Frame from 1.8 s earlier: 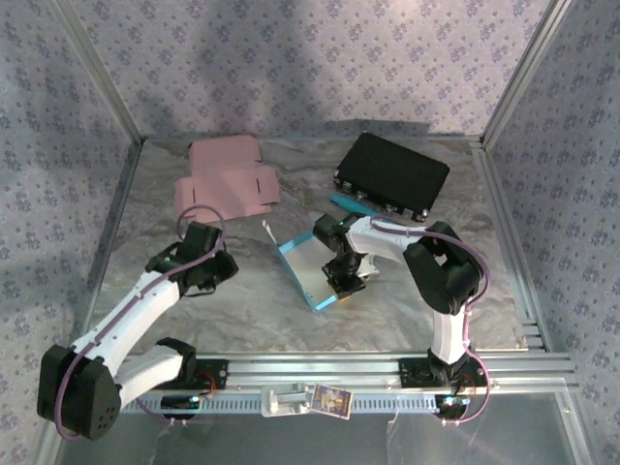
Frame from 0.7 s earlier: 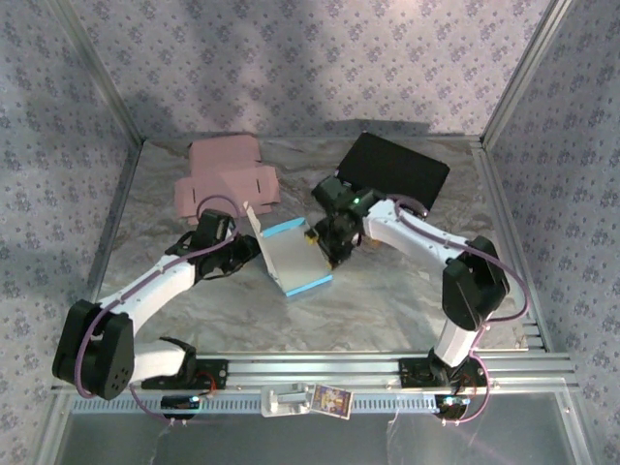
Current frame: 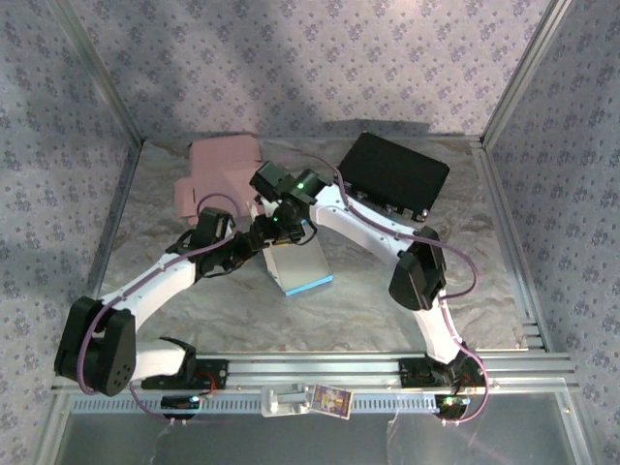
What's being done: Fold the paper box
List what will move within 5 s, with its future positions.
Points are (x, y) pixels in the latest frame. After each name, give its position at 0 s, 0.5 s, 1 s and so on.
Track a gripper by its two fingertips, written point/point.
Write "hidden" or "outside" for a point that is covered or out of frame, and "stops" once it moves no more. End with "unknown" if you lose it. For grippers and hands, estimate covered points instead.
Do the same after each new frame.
blue paper box: (292, 254) (293, 252) (298, 252) (310, 258) (315, 263) (323, 263) (325, 258) stops
robot's left gripper: (253, 253)/(260, 247) (253, 253)/(260, 247) (251, 246)/(260, 239) (229, 229)/(240, 222) (230, 248)/(242, 243) (239, 261)/(251, 259) (258, 259)/(272, 261) (268, 246)/(282, 251) (274, 242)/(282, 245) (277, 242)/(281, 243) (281, 240)/(281, 240)
robot's right gripper: (259, 246)/(277, 244) (259, 240)/(273, 238) (269, 231)/(269, 231) (301, 216)/(301, 216) (316, 223)/(316, 223) (321, 225)/(324, 232) (357, 176)/(376, 192) (368, 223)/(383, 217) (358, 220)/(365, 214) (357, 220)/(361, 217) (358, 218)/(358, 218)

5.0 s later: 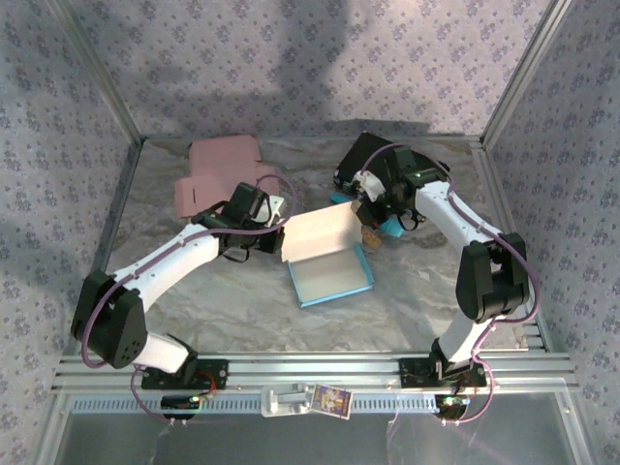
blue paper box: (325, 255) (324, 254) (317, 239) (308, 222) (309, 226) (309, 231) (310, 229) (315, 230) (318, 234) (317, 238) (316, 242)
robot's left gripper: (281, 240)/(281, 240) (282, 238)/(282, 238) (277, 218)/(278, 218) (271, 197)/(271, 197) (273, 204)/(273, 204) (274, 220)/(274, 220) (276, 224)/(276, 224) (279, 226)/(279, 226) (278, 231)/(279, 231) (277, 233)/(277, 233) (275, 235)/(279, 235)
robot's right gripper: (358, 218)/(358, 218) (357, 218)/(357, 217) (351, 207)/(352, 206) (342, 194)/(342, 194) (342, 201)/(342, 201) (342, 214)/(343, 214) (342, 219)/(356, 221) (351, 214)/(362, 229) (323, 196)/(329, 215) (326, 207)/(331, 226) (325, 219)/(326, 223)

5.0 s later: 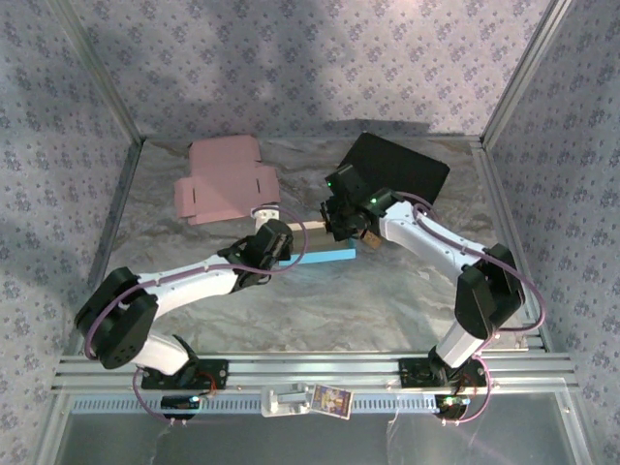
robot's left gripper: (275, 235)/(279, 235) (265, 247)/(281, 247) (260, 252)/(274, 244) (276, 251)/(281, 246) (276, 256)/(280, 252) (276, 257)/(279, 255) (276, 258)/(279, 256) (268, 257)/(278, 252) (270, 257)/(277, 254) (275, 254)/(277, 253) (274, 254)/(274, 254)
robot's right gripper: (325, 219)/(326, 223) (328, 236)/(328, 236) (327, 241)/(328, 242) (327, 242)/(327, 242) (325, 245)/(326, 246) (348, 238)/(364, 249) (341, 232)/(351, 233) (340, 243)/(347, 243) (340, 244)/(347, 244) (338, 245)/(351, 245) (336, 246)/(357, 252)

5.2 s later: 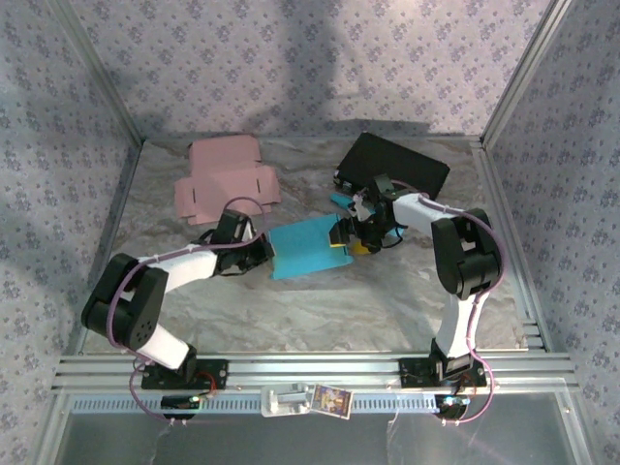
blue paper box: (309, 247) (306, 244) (309, 233) (317, 243) (324, 250) (328, 251) (329, 252) (329, 257) (313, 272) (308, 274) (308, 274)
robot's left gripper: (271, 255)/(271, 255) (269, 255)/(269, 255) (272, 227)/(280, 227) (287, 244)/(296, 259) (294, 245)/(301, 264) (295, 253)/(301, 273) (304, 253)/(308, 266) (304, 260)/(306, 270) (290, 276)/(292, 284) stops
robot's right gripper: (331, 245)/(352, 251) (319, 237)/(330, 244) (327, 224)/(330, 231) (343, 230)/(346, 238) (347, 238)/(351, 247) (350, 239)/(354, 248) (349, 240)/(353, 249) (349, 242)/(357, 262) (368, 216)/(383, 227) (343, 256)/(364, 253) (343, 255)/(362, 251)

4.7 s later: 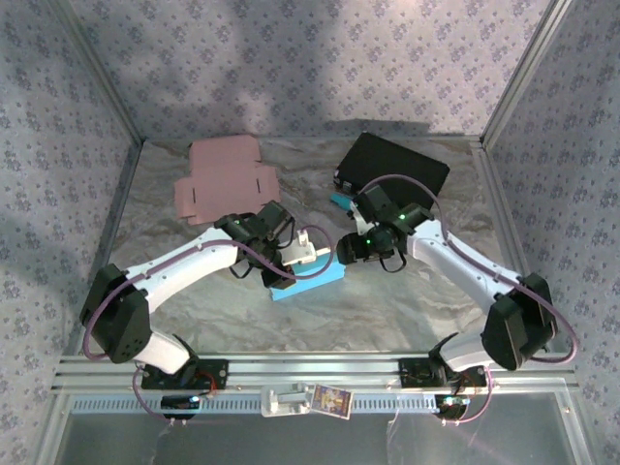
robot's left gripper: (288, 274)/(291, 281) (288, 272)/(291, 280) (288, 272)/(291, 280) (288, 272)/(291, 280) (288, 272)/(291, 280) (288, 272)/(291, 280) (287, 271)/(290, 279) (287, 271)/(290, 279) (282, 259)/(290, 272) (278, 256)/(289, 273) (261, 244)/(277, 258)
robot's right gripper: (343, 257)/(364, 253) (346, 248)/(366, 244) (349, 244)/(361, 238) (344, 245)/(351, 241) (345, 245)/(350, 242) (347, 246)/(347, 246) (345, 246)/(346, 246) (344, 246)/(344, 246) (345, 249)/(346, 249) (349, 249)/(350, 249) (343, 248)/(343, 248)

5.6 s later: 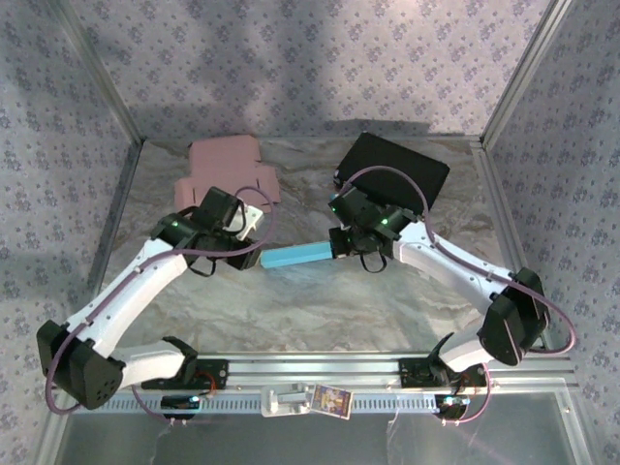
robot's left gripper: (244, 250)/(255, 255) (246, 248)/(255, 253) (246, 237)/(254, 241) (250, 238)/(253, 240) (252, 235)/(253, 236) (253, 235)/(253, 235) (255, 232)/(255, 232) (256, 232)/(256, 232) (256, 236)/(256, 236) (258, 242)/(258, 242) (261, 243)/(261, 243)
robot's right gripper: (340, 244)/(340, 244) (338, 242)/(338, 242) (335, 234)/(335, 234) (334, 234)/(334, 234) (335, 234)/(335, 234) (334, 234)/(335, 234) (335, 232)/(335, 232) (336, 232)/(336, 232) (335, 232)/(335, 231) (329, 234)/(338, 234) (338, 215)/(350, 228)

